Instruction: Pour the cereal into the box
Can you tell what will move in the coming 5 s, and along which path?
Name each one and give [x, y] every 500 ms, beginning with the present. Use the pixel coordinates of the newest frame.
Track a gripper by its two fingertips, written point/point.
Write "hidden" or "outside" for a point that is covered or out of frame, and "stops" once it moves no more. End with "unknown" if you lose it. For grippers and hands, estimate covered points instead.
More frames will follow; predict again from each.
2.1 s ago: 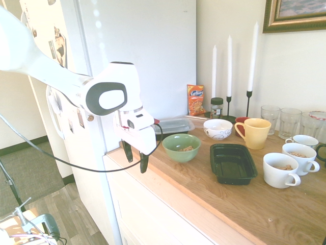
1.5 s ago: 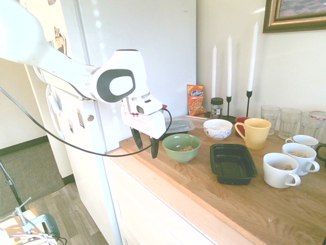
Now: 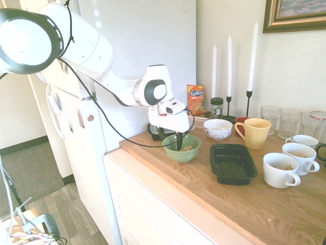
green bowl: [181, 148] [182, 148] [182, 148] [183, 148] [186, 145] [192, 137] [199, 125] [208, 121] [220, 126] [226, 131] [224, 130]
cereal: [186, 151] [186, 151] [186, 151] [186, 151] [187, 149] [191, 142] [198, 131] [206, 128] [219, 133] [228, 140] [231, 148]
gripper: [180, 148]/[167, 144] [179, 152]/[166, 147] [177, 152]/[168, 149] [176, 149]/[173, 148] [178, 145]/[175, 144] [180, 135]/[178, 134] [187, 120]/[186, 120] [196, 115]/[195, 114] [212, 117]/[210, 115] [220, 118]/[218, 116] [218, 116]/[217, 113]

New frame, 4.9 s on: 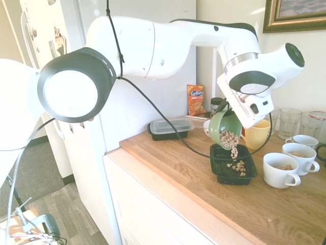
green bowl: [225, 130] [221, 130] [221, 132] [218, 130] [220, 131] [225, 131] [220, 127] [206, 132] [192, 137] [188, 142] [187, 142]
cereal: [231, 145] [230, 158] [230, 159] [231, 164] stops
gripper: [219, 116]/[218, 113] [217, 116]/[216, 113] [216, 117]/[215, 115] [214, 115]/[213, 113] [215, 116]/[214, 114] [219, 115]/[218, 113] [212, 122]/[210, 121] [202, 129]/[200, 129] [184, 134]/[183, 134] [181, 141]/[179, 141] [179, 142]/[178, 142]

